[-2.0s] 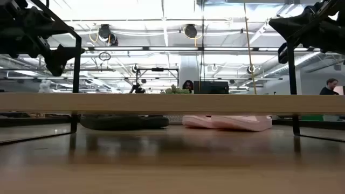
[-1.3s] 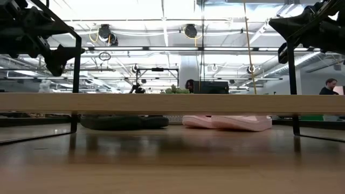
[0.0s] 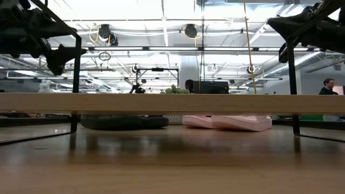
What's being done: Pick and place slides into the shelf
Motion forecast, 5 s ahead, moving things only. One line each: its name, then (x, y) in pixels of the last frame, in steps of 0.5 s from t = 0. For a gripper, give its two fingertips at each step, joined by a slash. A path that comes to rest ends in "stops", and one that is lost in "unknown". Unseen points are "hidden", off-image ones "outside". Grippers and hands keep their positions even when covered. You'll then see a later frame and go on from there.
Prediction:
robot's left gripper: (87, 53)/(78, 34) (89, 37)/(82, 17) (83, 17)/outside outside (87, 41)/(90, 26) (105, 67)/(113, 53) (106, 91)/(115, 76) (104, 107)/(114, 93) (106, 110)/(115, 96) (108, 113)/(117, 99) (112, 107)/(114, 104)
robot's right gripper: (265, 39)/(265, 40) (274, 17)/(274, 17) outside outside outside outside outside stops

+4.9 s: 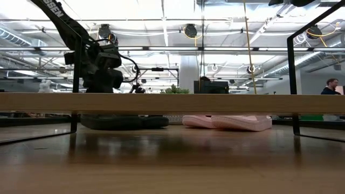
black slide sandal: (111, 117) (111, 112) (110, 87) (109, 50) (100, 22) (71, 24) (73, 34) (63, 49) (60, 55) (60, 60) (59, 65)
robot's left gripper: (111, 108)/(114, 103) (114, 100)/(114, 100) (120, 69)/(120, 69) (129, 14)/(129, 14) outside (91, 4)/(91, 4) (90, 17)/(90, 17) (73, 32)/(73, 32) (76, 33)/(76, 33) (75, 35)/(75, 35) (73, 39)/(73, 39)

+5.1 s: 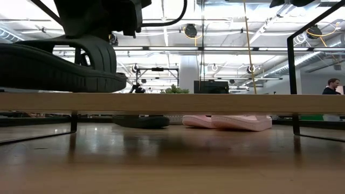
black slide sandal: (58, 66) (56, 73) (54, 73) (53, 72) (51, 67) stops
robot's left gripper: (72, 40)/(72, 39) (65, 51)/(64, 47) (68, 56)/(66, 52) (67, 58)/(63, 46) (66, 57)/(60, 39) (67, 59)/(61, 41) (68, 58)/(62, 41) (75, 62)/(71, 45) (83, 60)/(80, 44) (112, 47)/(112, 34) (143, 69)/(146, 63)

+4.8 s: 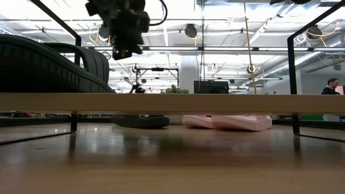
robot's left gripper: (140, 54)/(141, 46) (142, 91)/(146, 86) (139, 97)/(143, 92) (137, 99)/(141, 96) (138, 104)/(143, 100) (138, 103)/(142, 99) (136, 104)/(140, 101) (138, 114)/(142, 110) (140, 112)/(145, 107) (142, 108)/(146, 103) (143, 107)/(147, 102)

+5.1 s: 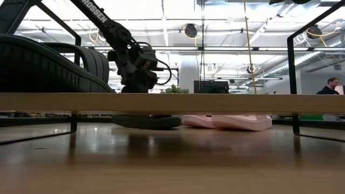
black slide sandal: (146, 117) (149, 116) (146, 91) (144, 36) (142, 5) (153, 3) (157, 4) (163, 13) (163, 22) (152, 29) (141, 36)
robot's left gripper: (143, 108)/(147, 102) (152, 109)/(153, 108) (148, 88)/(148, 88) (144, 21)/(144, 21) outside outside outside outside (136, 4)/(136, 4) (134, 18)/(134, 17) (133, 16)/(133, 16)

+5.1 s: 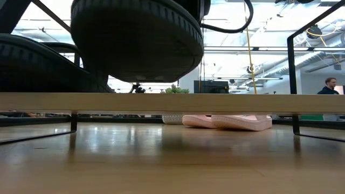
black slide sandal: (51, 67) (43, 68) (38, 68) (35, 68) stops
black slide sandal: (139, 38) (126, 51) (121, 62) (118, 66) (114, 66) (109, 66) (121, 70) (115, 70) (116, 70) (117, 70) (128, 71)
robot's left gripper: (132, 15)/(132, 14) (126, 19)/(126, 18) (122, 45)/(122, 44) (108, 42)/(108, 41) (110, 52)/(110, 49) (113, 59)/(112, 50) (123, 69)/(122, 52) (109, 65)/(108, 48) (108, 64)/(107, 46) (110, 63)/(110, 45) (122, 68)/(123, 52)

